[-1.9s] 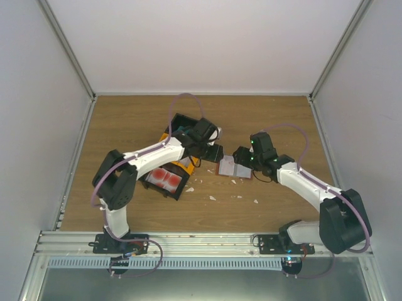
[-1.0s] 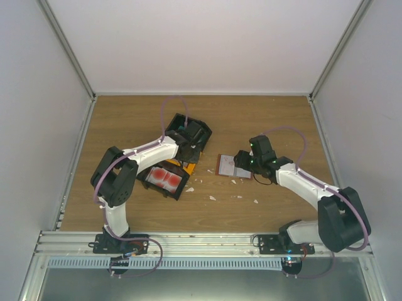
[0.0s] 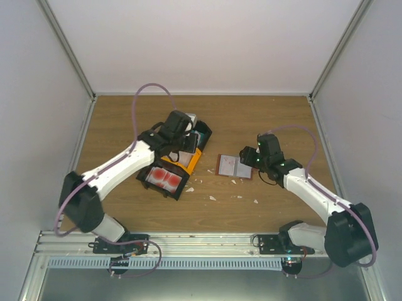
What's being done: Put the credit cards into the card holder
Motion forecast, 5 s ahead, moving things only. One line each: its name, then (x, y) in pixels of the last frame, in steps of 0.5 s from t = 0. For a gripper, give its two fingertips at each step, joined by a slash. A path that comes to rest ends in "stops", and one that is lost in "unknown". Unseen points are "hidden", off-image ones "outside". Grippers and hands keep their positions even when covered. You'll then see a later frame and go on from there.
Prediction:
white card with pink pattern: (183, 158) (222, 154) (227, 160) (229, 163) (229, 162) (232, 163) (232, 165) (232, 165) (234, 166) (236, 166) (238, 166)
robot's left gripper: (194, 141)/(195, 141) (220, 152)/(221, 152) (227, 158)/(227, 158) (227, 162)/(227, 161) (229, 160)/(229, 160) (232, 161)/(232, 161) (231, 163)/(231, 163) (230, 166)/(230, 165) (233, 166)/(233, 165) (235, 164)/(235, 164) (235, 168)/(238, 167)
robot's right gripper: (241, 153)/(253, 157) (249, 166)/(260, 170) (246, 169)/(259, 171) (245, 172)/(256, 174) (246, 172)/(254, 173) (245, 171)/(253, 173) stops

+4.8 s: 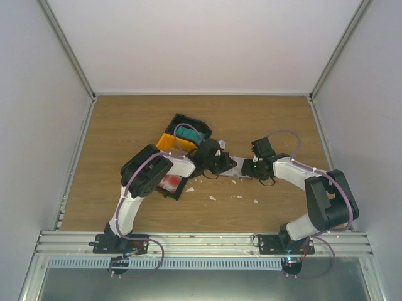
robot's left gripper: (236, 165)/(236, 165) (237, 167)/(241, 166) (237, 168)/(245, 167) (231, 168)/(244, 167) (226, 166)/(241, 165) (221, 165)/(237, 164) (220, 165)/(230, 165) (219, 168)/(228, 167) (224, 167)/(230, 166) (229, 167)/(235, 167) (232, 168)/(238, 167)
robot's right gripper: (242, 170)/(253, 173) (242, 171)/(254, 173) (244, 172)/(255, 175) (243, 172)/(256, 174) (235, 179)/(252, 178) (233, 176)/(249, 175) (229, 181)/(245, 178) (228, 179)/(245, 176) (230, 178)/(245, 176) (232, 177)/(244, 176) (236, 177)/(246, 177)

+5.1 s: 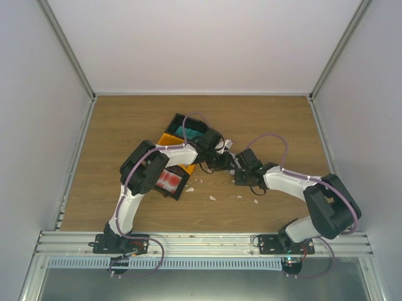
robot's right gripper: (237, 177)/(246, 177) (238, 171)/(252, 173) (251, 171)/(260, 175) (247, 176)/(252, 178) (245, 175)/(248, 176) (250, 170)/(259, 174) (249, 174)/(257, 177) (246, 174)/(252, 177) (246, 174)/(252, 177) (249, 172)/(258, 176) (252, 169)/(255, 171)

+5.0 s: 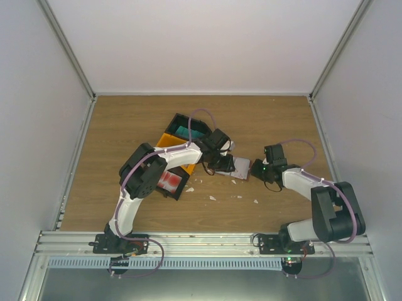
brown card holder: (232, 167) (232, 167) (231, 167) (231, 167) (231, 167) (231, 167) (231, 167) (232, 167) (236, 167) (241, 167) (243, 167)
white card with pink pattern: (241, 168) (240, 168) (239, 168) (239, 168) (239, 168) (239, 168) (239, 168) (240, 168) (244, 167) (248, 166) (249, 165)
robot's left gripper: (230, 170)/(235, 170) (229, 170)/(235, 171) (231, 170)/(235, 171) (229, 169)/(239, 170) (222, 164)/(237, 166) (209, 161)/(226, 162) (211, 164)/(226, 164) (212, 164)/(225, 163) (216, 169)/(224, 168) (221, 171)/(228, 169) (225, 170)/(233, 168)
robot's right gripper: (252, 169)/(255, 171) (249, 168)/(255, 171) (250, 168)/(251, 168) (251, 168)/(251, 168) (251, 169)/(252, 169) (251, 168)/(253, 169) (244, 158)/(252, 159) (228, 166)/(235, 166) (228, 165)/(234, 166) (235, 160)/(244, 161) (248, 167)/(263, 172)

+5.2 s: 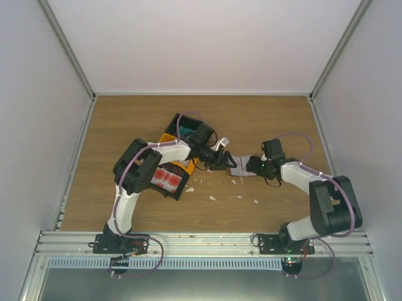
brown card holder: (243, 166) (247, 165) (251, 164) (252, 162) (252, 162) (250, 162) (244, 161) (241, 159) (236, 163) (235, 164) (230, 161)
robot's left gripper: (228, 169)/(236, 167) (238, 167)/(246, 165) (245, 165)/(254, 163) (250, 162)/(258, 161) (251, 160)/(256, 160) (237, 165)/(248, 163) (235, 165)/(243, 163) (235, 164)/(243, 162) (232, 169)/(234, 169) (230, 168)/(232, 168) (218, 155)/(219, 154)
robot's right gripper: (246, 165)/(261, 171) (244, 166)/(257, 171) (257, 160)/(271, 167) (258, 162)/(273, 169) (260, 161)/(272, 166) (255, 164)/(261, 167) (248, 164)/(253, 166) (246, 163)/(249, 165) (240, 169)/(243, 171) (248, 161)/(257, 162) (235, 163)/(244, 160)

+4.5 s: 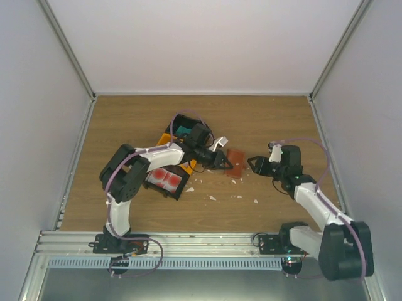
brown card holder: (235, 164) (230, 161) (224, 157) (225, 163) (233, 179) stops
robot's left gripper: (230, 167)/(231, 167) (218, 155)/(219, 154) (217, 160)/(218, 159) (218, 165)/(220, 164) (228, 185)/(230, 184) stops
robot's right gripper: (248, 160)/(256, 162) (235, 163)/(243, 160) (233, 158)/(242, 156) (246, 155)/(256, 157) (244, 172)/(254, 175) (237, 180)/(248, 182) (243, 179)/(253, 180) (250, 182)/(254, 182) (251, 182)/(252, 182) (243, 179)/(243, 179) (237, 177)/(237, 177)

